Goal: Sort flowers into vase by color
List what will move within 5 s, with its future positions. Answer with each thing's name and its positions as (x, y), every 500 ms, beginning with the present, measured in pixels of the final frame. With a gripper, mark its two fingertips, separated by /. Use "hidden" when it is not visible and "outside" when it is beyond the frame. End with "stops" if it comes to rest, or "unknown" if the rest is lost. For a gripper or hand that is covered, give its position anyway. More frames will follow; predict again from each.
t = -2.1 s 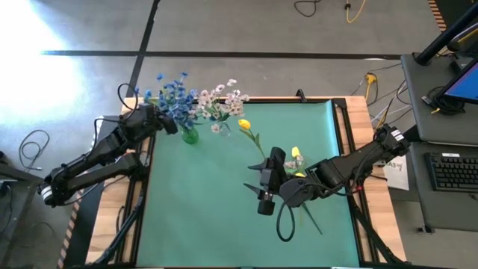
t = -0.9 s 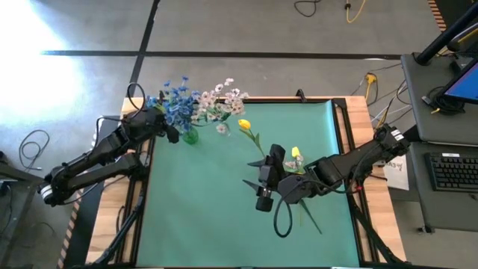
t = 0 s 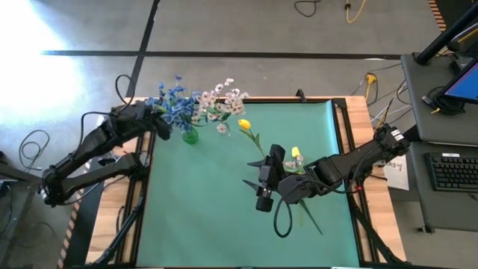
pale pink blossom bunch: (293, 185) (293, 185) (293, 185) (293, 185) (293, 185) (293, 185) (293, 185) (294, 185) (295, 185) (297, 191) (294, 205)
robot's left gripper: (168, 110)/(174, 115) (150, 107)/(158, 113) (144, 104)/(149, 113) (154, 104)/(155, 114) (170, 100)/(171, 111) (179, 107)/(177, 120) (189, 121)/(187, 135) (205, 138)/(203, 152) (210, 140)/(208, 155) (209, 141)/(207, 155) (209, 150)/(204, 164)
robot's right gripper: (244, 179)/(248, 165) (244, 179)/(248, 165) (257, 201)/(258, 188) (287, 207)/(291, 195) (295, 199)/(302, 190) (301, 199)/(310, 191) (294, 203)/(303, 192) (293, 198)/(299, 191) (300, 192)/(300, 192) (304, 198)/(304, 198) (306, 212)/(306, 212)

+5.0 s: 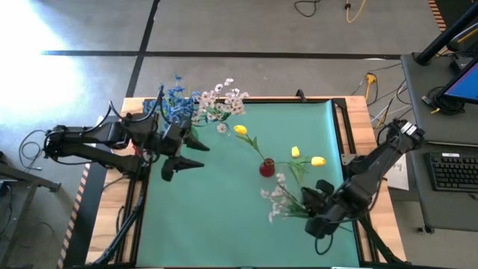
pale pink blossom bunch: (294, 205) (269, 223) (257, 205) (245, 188) (232, 170) (238, 161) (237, 157) (229, 159) (219, 156) (224, 157) (231, 158)
robot's left gripper: (209, 150)/(204, 164) (208, 150)/(204, 164) (224, 163)/(218, 179) (245, 169)/(241, 185) (258, 161)/(256, 179) (260, 157)/(258, 174) (259, 161)/(258, 170) (248, 162)/(248, 166) (234, 157)/(234, 160) (246, 160)/(245, 163) (249, 157)/(248, 161)
robot's right gripper: (306, 212)/(306, 212) (282, 228)/(282, 228) (262, 201)/(262, 200) (263, 181)/(263, 181) (260, 171)/(260, 171) (254, 171)/(254, 171) (252, 172)/(252, 172) (261, 161)/(261, 161) (250, 171)/(253, 163) (233, 173)/(238, 157) (233, 167)/(235, 162)

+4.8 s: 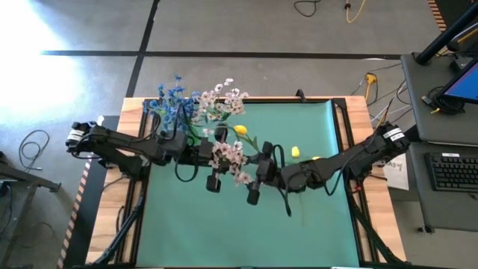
pale pink blossom bunch: (229, 158) (234, 157) (238, 153) (235, 123) (233, 93) (231, 69) (231, 67) (226, 72) (223, 78) (222, 82) (220, 86)
robot's left gripper: (249, 158)/(248, 162) (247, 156)/(246, 163) (229, 148)/(226, 166) (209, 145)/(205, 162) (193, 120)/(196, 137) stops
robot's right gripper: (232, 172)/(236, 159) (234, 165)/(234, 165) (238, 160)/(238, 160) (244, 129)/(244, 128) (230, 86)/(230, 85) (224, 80)/(224, 79) (225, 77)/(226, 76) (221, 82)/(222, 82) (218, 89)/(218, 89) (218, 92)/(218, 91) (217, 93)/(219, 92)

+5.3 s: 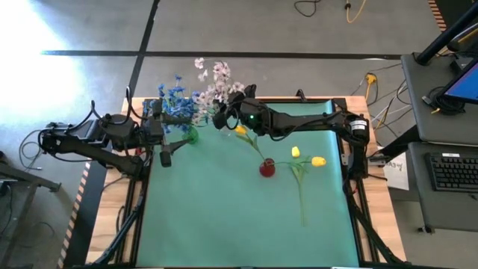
pale pink blossom bunch: (220, 88) (221, 93) (223, 98) stops
robot's left gripper: (190, 122)/(193, 138) (190, 122)/(193, 138) (190, 122)/(193, 138) (205, 141)/(204, 157) (206, 162)/(204, 178) (202, 178)/(198, 193) (205, 192)/(200, 207) (207, 193)/(202, 208) (209, 186)/(206, 202) stops
robot's right gripper: (216, 98)/(221, 94) (218, 106)/(228, 96) (225, 114)/(236, 100) (224, 119)/(234, 102) (250, 162)/(256, 143) (276, 223)/(278, 201) (305, 240)/(313, 222) (314, 231)/(328, 220) (297, 205)/(311, 198) (297, 185)/(309, 179) (292, 180)/(304, 174)

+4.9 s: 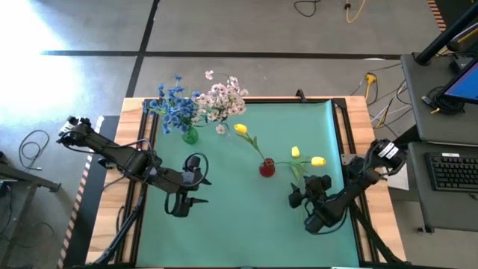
yellow tulip: (299, 177) (299, 177) (299, 177) (300, 177) (300, 176) (300, 184) (283, 204) (257, 188) (252, 187) (247, 186) (247, 185)
robot's left gripper: (211, 186)/(208, 201) (212, 182)/(209, 198) (212, 181)/(210, 197) (213, 181)/(210, 196) (212, 181)/(210, 196) (214, 181)/(211, 197) (220, 183)/(216, 199) (239, 192)/(235, 208) (255, 196)/(250, 214) (262, 193)/(259, 206) (260, 197)/(259, 198)
robot's right gripper: (292, 182)/(304, 176) (295, 178)/(306, 174) (296, 178)/(304, 174) (296, 179)/(301, 177) (298, 180)/(299, 179) (299, 189)/(299, 189) (290, 210)/(291, 210) (263, 197)/(263, 196) (252, 197)/(252, 196) (248, 191)/(249, 190) (248, 192)/(249, 190)

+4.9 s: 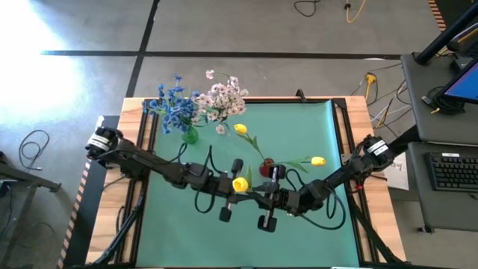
yellow tulip: (246, 185) (252, 186) (253, 186) (262, 176) (281, 150) (281, 144) (278, 145) (275, 146) (272, 144) (277, 140) (280, 137)
robot's left gripper: (260, 197)/(260, 198) (251, 186)/(251, 186) (251, 184)/(251, 184) (249, 180)/(249, 186) (232, 171)/(231, 185) (219, 161)/(218, 175) (202, 140)/(203, 153) (196, 130)/(199, 144) (196, 131)/(199, 144) (196, 132)/(199, 145) (198, 135)/(201, 148)
robot's right gripper: (248, 191)/(248, 190) (247, 191)/(251, 180) (241, 187)/(245, 176) (245, 181)/(245, 179) (276, 146)/(277, 145) (273, 142)/(274, 141) (271, 142)/(272, 141) (268, 146)/(273, 142) (265, 150)/(274, 141) (266, 154)/(276, 143) (270, 173)/(277, 158)

